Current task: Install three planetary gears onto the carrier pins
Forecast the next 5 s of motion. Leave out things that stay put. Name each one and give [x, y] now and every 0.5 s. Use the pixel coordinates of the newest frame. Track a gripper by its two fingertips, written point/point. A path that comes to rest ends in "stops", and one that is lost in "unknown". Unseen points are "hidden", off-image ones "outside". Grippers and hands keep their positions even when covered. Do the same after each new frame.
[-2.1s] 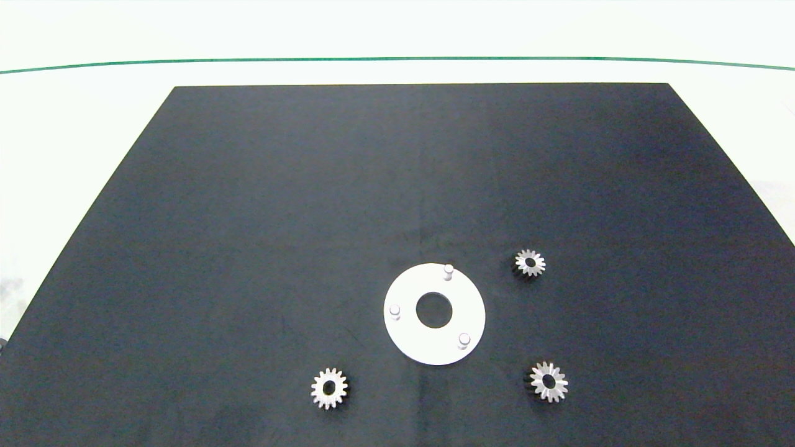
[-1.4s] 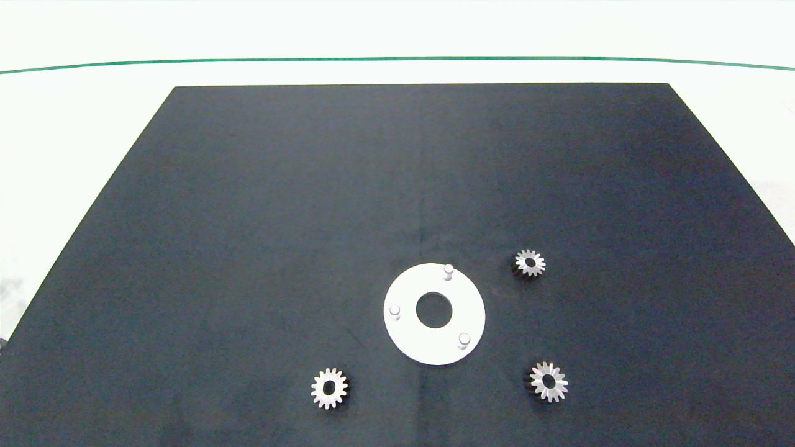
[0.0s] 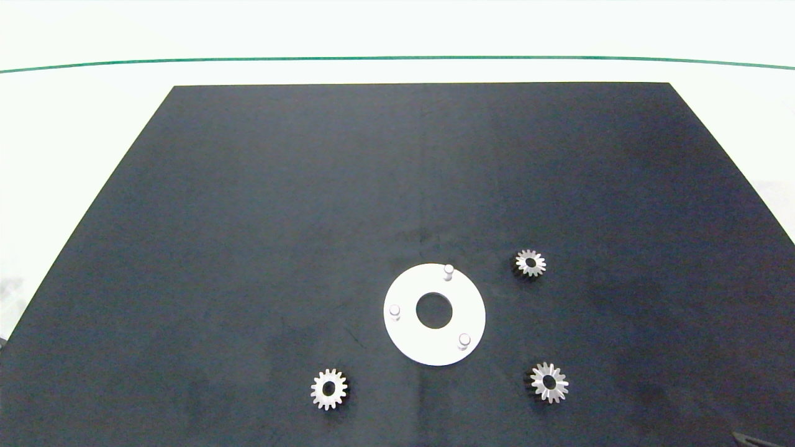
robot's right gripper: [742, 433]/outside [645, 433]/[693, 358] [606, 443]/[650, 364] [573, 434]/[618, 362] [545, 423]/[591, 357] [526, 407]/[572, 347] [529, 411]/[572, 355] [538, 410]/[573, 363] [525, 396]/[553, 361] [529, 391]/[550, 365] [534, 386]/[547, 370]

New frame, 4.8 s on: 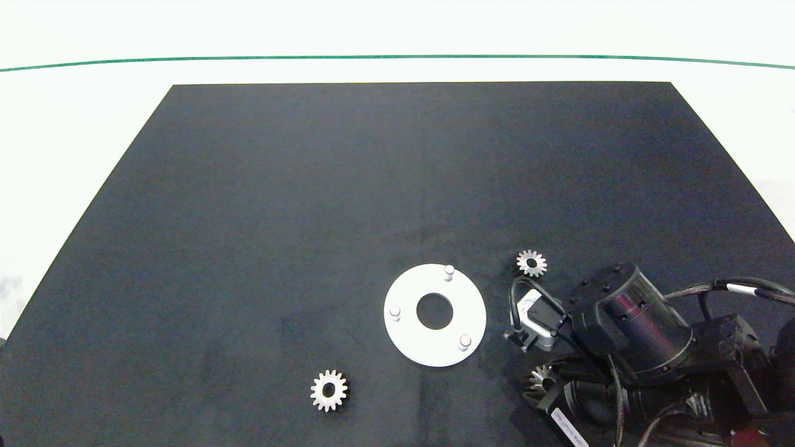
small silver gear: [545, 382] [542, 374] [537, 360] [524, 336] [502, 332] [482, 337] [473, 340] stops
robot's right gripper: [532, 388]/[548, 368] [536, 381]/[545, 370] [528, 365]/[536, 355] [521, 333]/[530, 322] [494, 331]/[502, 320] [477, 334]/[486, 323] [465, 340]/[473, 329] [463, 339]/[471, 328] [461, 335]/[469, 324] [462, 336]/[469, 326] [443, 363]/[490, 301]

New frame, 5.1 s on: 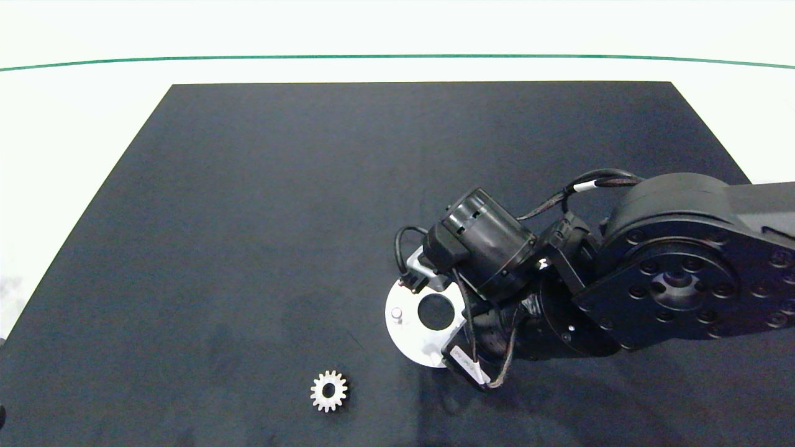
robot's right gripper: [443, 362]/[490, 300] [462, 351]/[514, 288] [529, 297]/[586, 255] [529, 278]/[588, 245] [511, 279]/[566, 249] [508, 277]/[555, 252] [509, 271]/[547, 251] [514, 268]/[544, 252] [517, 267]/[539, 256] [521, 266]/[534, 259] [523, 266]/[531, 261]

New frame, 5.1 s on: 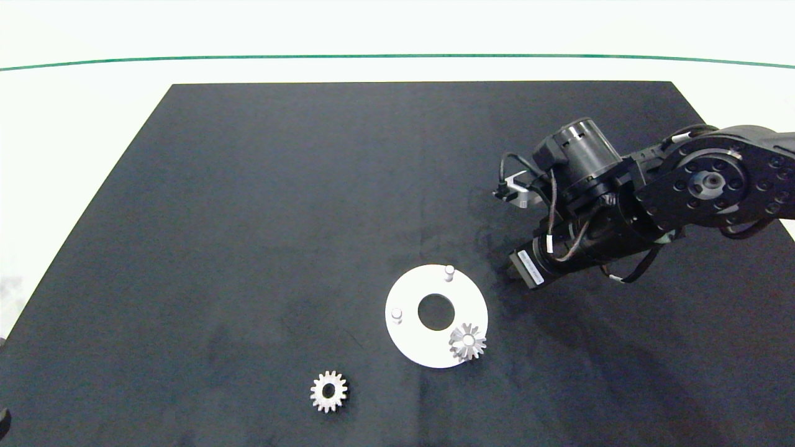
robot's right gripper: [521, 265]/[530, 260] [510, 257]/[518, 250] [476, 260]/[485, 252] [457, 255]/[465, 248] [452, 265]/[461, 257] stops

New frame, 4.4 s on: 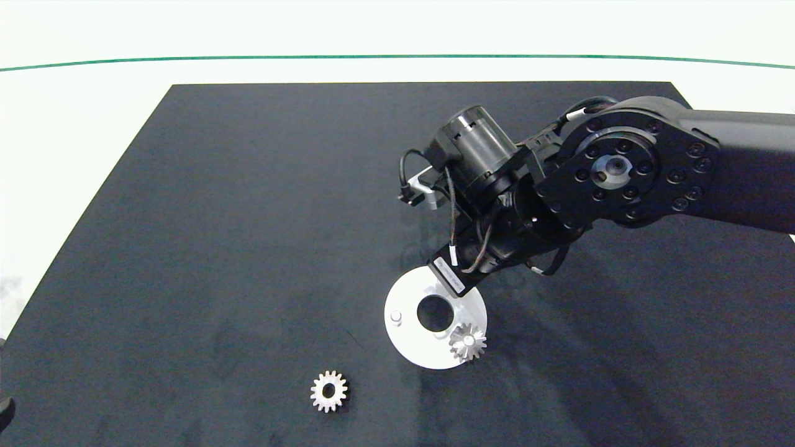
robot's left gripper: outside/[2, 416] outside/[3, 416] outside/[6, 418] outside/[8, 417] outside/[8, 416] outside/[10, 417] outside/[12, 418] outside/[13, 418] outside/[11, 420] outside/[11, 420] outside/[57, 443]
robot's right gripper: [448, 266]/[456, 258] [450, 267]/[458, 260] [448, 265]/[456, 258] [449, 267]/[458, 260] [446, 267]/[455, 259] [445, 271]/[453, 264] [424, 292]/[472, 247] [425, 292]/[473, 248] [468, 242]/[528, 198] [645, 247]/[725, 209] outside

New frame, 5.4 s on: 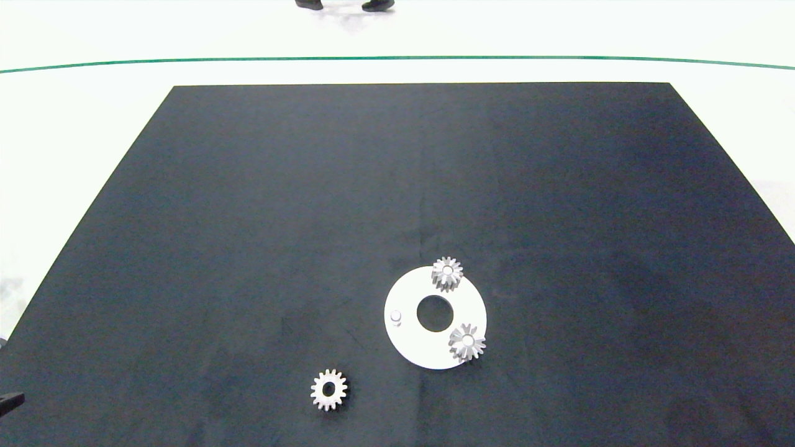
robot's left gripper: [12, 405]/outside [91, 361]/[167, 425] [122, 372]/[189, 442] [156, 369]/[220, 438] [191, 375]/[251, 446] [190, 373]/outside [210, 369]/outside [233, 377]/outside [264, 373]/outside [291, 366]/outside [293, 375]/outside

